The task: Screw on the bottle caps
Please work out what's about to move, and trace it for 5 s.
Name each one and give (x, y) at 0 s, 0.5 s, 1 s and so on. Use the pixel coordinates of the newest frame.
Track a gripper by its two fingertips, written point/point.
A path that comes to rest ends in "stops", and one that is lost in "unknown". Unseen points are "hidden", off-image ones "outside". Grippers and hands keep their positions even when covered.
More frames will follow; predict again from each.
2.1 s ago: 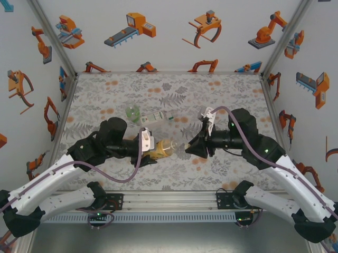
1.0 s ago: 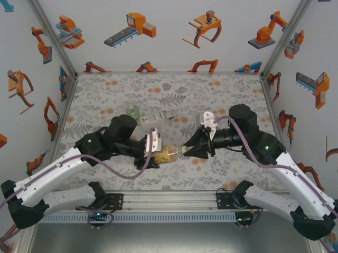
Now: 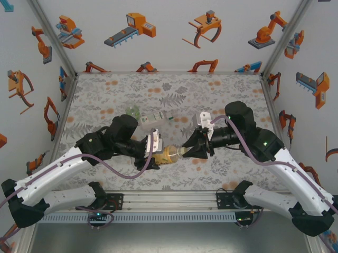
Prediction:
robot's right gripper: (181, 150)/(180, 142) (180, 152)/(179, 144) (182, 152)/(181, 143) (181, 153)/(180, 145) (179, 149)/(180, 141) (179, 136)/(183, 135) (181, 138)/(185, 142) (181, 141)/(186, 145) (182, 138)/(189, 142) (184, 134)/(194, 140) (192, 134)/(198, 129)

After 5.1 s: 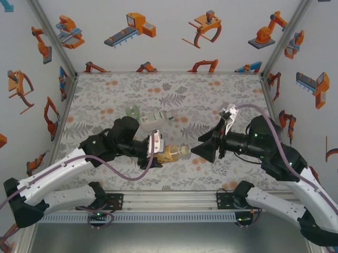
robot's right gripper: (192, 139)/(198, 130) (190, 155)/(191, 138) (184, 154)/(184, 140) (183, 153)/(183, 144) (184, 154)/(183, 145) (182, 155)/(182, 147) (181, 156)/(181, 147) (181, 155)/(181, 147) (181, 155)/(180, 147) (180, 146)/(182, 141) (183, 139)/(187, 141)

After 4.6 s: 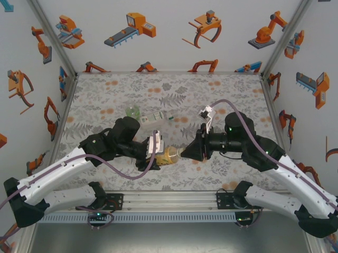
clear bottle with yellow label: (158, 158) (158, 157) (159, 156) (159, 156) (160, 156) (160, 155) (159, 155) (159, 155) (159, 153) (160, 152) (161, 150)
pale yellow bottle cap: (182, 152) (182, 151) (183, 151) (184, 151) (185, 151) (185, 151) (184, 150) (183, 149) (182, 147) (182, 145) (182, 143)
robot's left gripper: (166, 153)/(165, 166) (165, 152)/(165, 164) (165, 151)/(165, 163) (168, 151)/(167, 164) (169, 152)/(167, 164) (168, 152)/(167, 164) (168, 152)/(167, 164) (167, 150)/(166, 163) (165, 146)/(166, 159) (166, 146)/(167, 158) (168, 144)/(169, 157)
robot's right gripper: (180, 144)/(183, 140) (184, 139)/(188, 142) (185, 137)/(190, 143) (187, 129)/(197, 134) (186, 144)/(190, 131) (183, 155)/(183, 141) (181, 152)/(181, 144) (180, 146)/(181, 139) (182, 133)/(187, 135) (183, 132)/(187, 136) (186, 126)/(194, 131)

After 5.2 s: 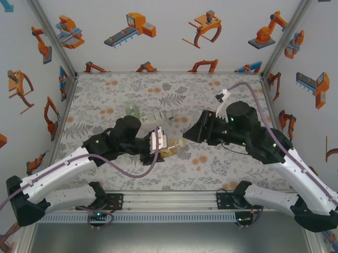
clear bottle with yellow label: (162, 150) (160, 154) (160, 155) (160, 155) (158, 153) (152, 146) (143, 138) (139, 139) stops
pale yellow bottle cap: (182, 143) (182, 148) (182, 150) (183, 160) (178, 164) stops
robot's left gripper: (168, 145)/(169, 158) (168, 151)/(168, 163) (168, 152)/(167, 165) (168, 152)/(166, 165) (167, 152)/(166, 165) (160, 142)/(162, 154) (144, 133)/(150, 144) (141, 133)/(147, 143) stops
robot's right gripper: (188, 124)/(196, 126) (185, 141)/(189, 129) (180, 155)/(179, 142) (179, 153)/(178, 142) (181, 149)/(182, 139) (184, 138)/(187, 134) (175, 147)/(180, 146) (168, 156)/(176, 155) stops

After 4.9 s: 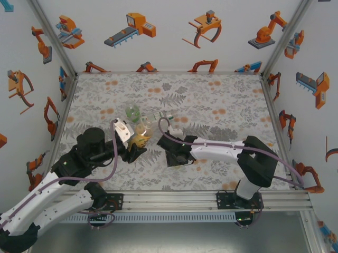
robot's right gripper: (169, 156)/(177, 155) (170, 156)/(178, 155) (171, 157)/(179, 155) (172, 156)/(180, 155) (174, 157)/(181, 157) (174, 153)/(182, 153) (176, 155)/(184, 155) stops

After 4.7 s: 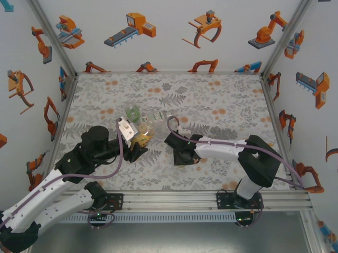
clear bottle with yellow label: (142, 137) (142, 137) (142, 137) (142, 137) (142, 137) (143, 137) (143, 137) (142, 137) (145, 144) (151, 154) (152, 160)
pale yellow bottle cap: (181, 165) (181, 165) (183, 165) (188, 161) (193, 158) (193, 158) (193, 158) (193, 157) (188, 153) (182, 148) (179, 149)
robot's left gripper: (143, 133)/(149, 143) (142, 133)/(149, 143) (142, 132)/(149, 143) (142, 132)/(149, 143) (143, 132)/(149, 142) (144, 133)/(150, 142) (143, 133)/(150, 142) (143, 132)/(149, 142) (147, 139)/(152, 150) (156, 150)/(157, 162) (160, 156)/(158, 168)
robot's right gripper: (177, 156)/(184, 156) (178, 154)/(185, 154) (177, 156)/(184, 156) (180, 156)/(183, 156) (192, 147)/(197, 149) (195, 142)/(202, 144) (188, 148)/(196, 148) (189, 150)/(195, 150) (184, 142)/(190, 142) (177, 144)/(179, 138) (174, 151)/(174, 143)

